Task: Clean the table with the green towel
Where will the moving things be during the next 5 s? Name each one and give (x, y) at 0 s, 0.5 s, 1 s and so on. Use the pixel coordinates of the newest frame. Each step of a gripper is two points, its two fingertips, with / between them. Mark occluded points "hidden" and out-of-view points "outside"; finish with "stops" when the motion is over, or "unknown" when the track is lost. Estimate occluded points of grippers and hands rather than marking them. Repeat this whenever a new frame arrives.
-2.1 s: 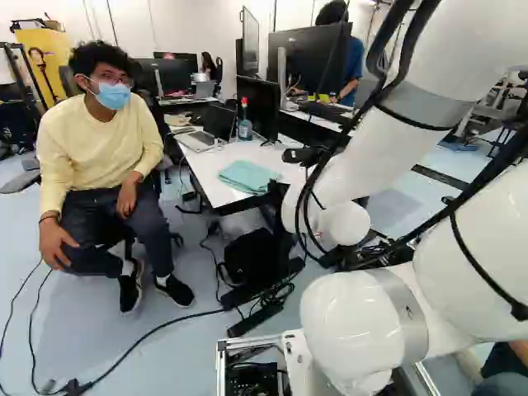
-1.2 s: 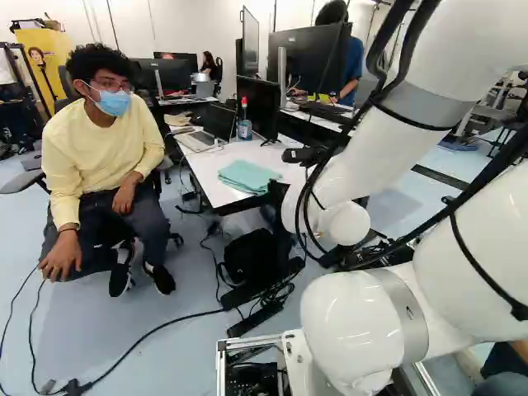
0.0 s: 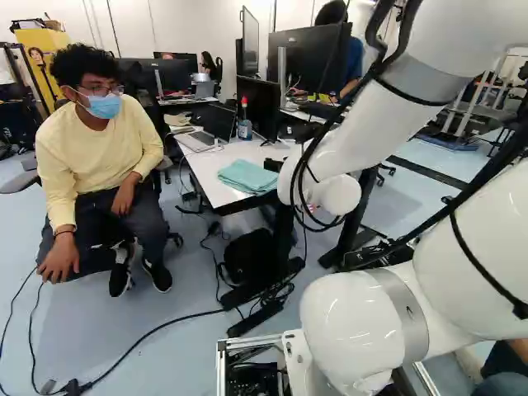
robot's right gripper: (268, 160)/(303, 158) (259, 154)/(293, 152) (247, 155)/(280, 152) (236, 157)/(268, 153) (230, 160)/(261, 156) (231, 163)/(261, 159) (232, 164)/(261, 161) (232, 167)/(261, 164) (232, 169)/(261, 166) stops

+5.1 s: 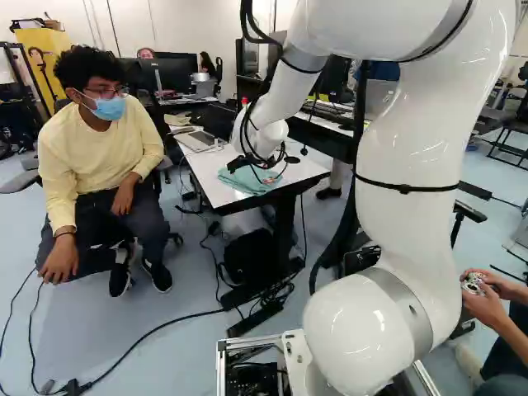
robot's right gripper: (232, 172)/(261, 168) (233, 174)/(262, 170) (233, 174)/(262, 170) (235, 175)/(259, 171) (238, 174)/(255, 171) (241, 172)/(251, 170) (244, 172)/(248, 171) (245, 171)/(247, 171) (245, 171)/(247, 171) (245, 165)/(247, 165) (246, 162)/(248, 161)

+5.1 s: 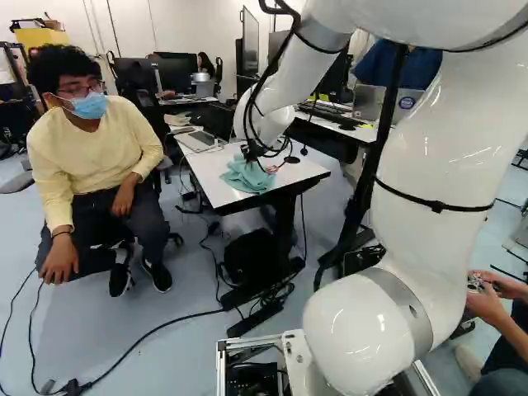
green towel: (249, 174) (251, 173) (254, 170) (258, 165) (261, 160) (264, 155) (269, 150) (272, 146) (275, 141) (277, 138) (280, 136)
robot's right gripper: (246, 161)/(248, 161) (249, 158)/(250, 158) (251, 153)/(253, 153) (254, 147)/(255, 147) (257, 142)/(259, 142) (261, 136)/(263, 136) (266, 131)/(267, 131) (269, 126)/(271, 126) (272, 121)/(274, 121) (275, 116)/(277, 116) (277, 116)/(279, 116)

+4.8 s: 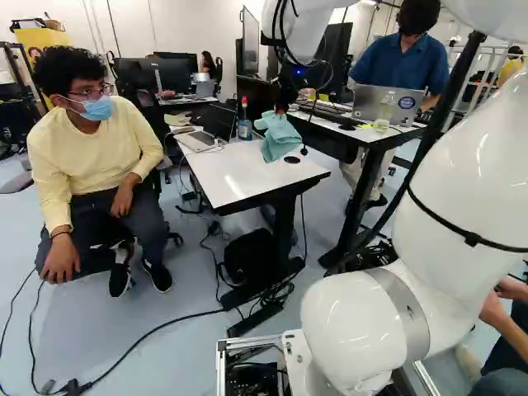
green towel: (279, 136) (281, 135) (284, 134) (287, 131) (289, 130) (289, 130) (289, 134) (288, 138) (286, 142) (285, 147) (286, 153)
robot's right gripper: (276, 115)/(278, 115) (279, 116)/(281, 116) (282, 115)/(284, 115) (286, 113)/(288, 113) (288, 112)/(290, 112) (288, 111)/(289, 111) (287, 112)/(289, 112) (286, 120)/(288, 120) (285, 126)/(286, 126) (284, 131)/(286, 131) (285, 138)/(287, 138)

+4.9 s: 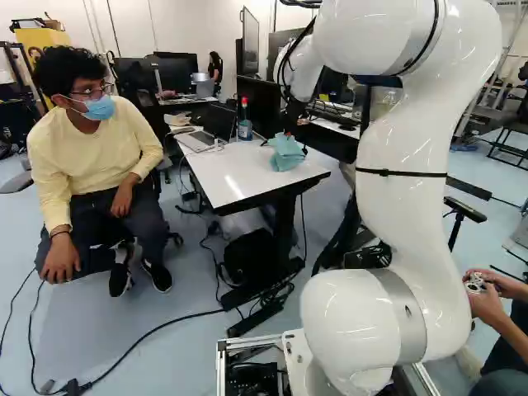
green towel: (285, 153) (286, 156) (286, 159) (286, 161) (286, 163) (286, 163) (286, 163) (286, 163) (286, 163) (292, 167) (293, 165)
robot's right gripper: (285, 137)/(287, 137) (285, 143)/(286, 143) (284, 148)/(286, 148) (284, 153)/(285, 153) (284, 159)/(285, 159) (284, 159)/(285, 159) (284, 161)/(285, 161) (284, 161)/(285, 161) (283, 163)/(284, 163) (289, 166)/(291, 166) (292, 162)/(293, 163)

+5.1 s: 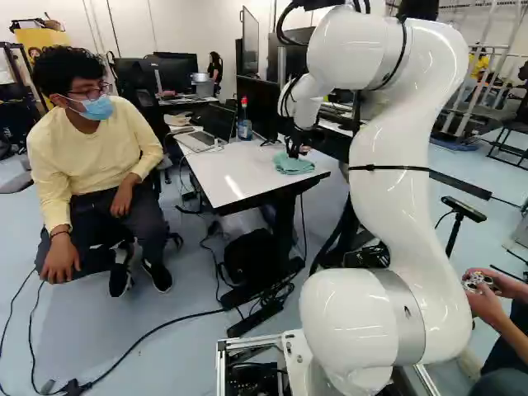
green towel: (293, 164) (285, 163) (284, 166) (284, 167) (285, 166) (286, 165) (286, 165) (286, 164) (286, 162) (287, 155) (287, 148)
robot's right gripper: (290, 162)/(291, 162) (280, 160)/(281, 160) (279, 165)/(281, 165) (289, 167)/(291, 167) (292, 163)/(294, 164) (283, 163)/(284, 163) (282, 163)/(283, 163) (282, 157)/(284, 157) (283, 149)/(284, 149) (284, 142)/(285, 142) (284, 134)/(286, 134)

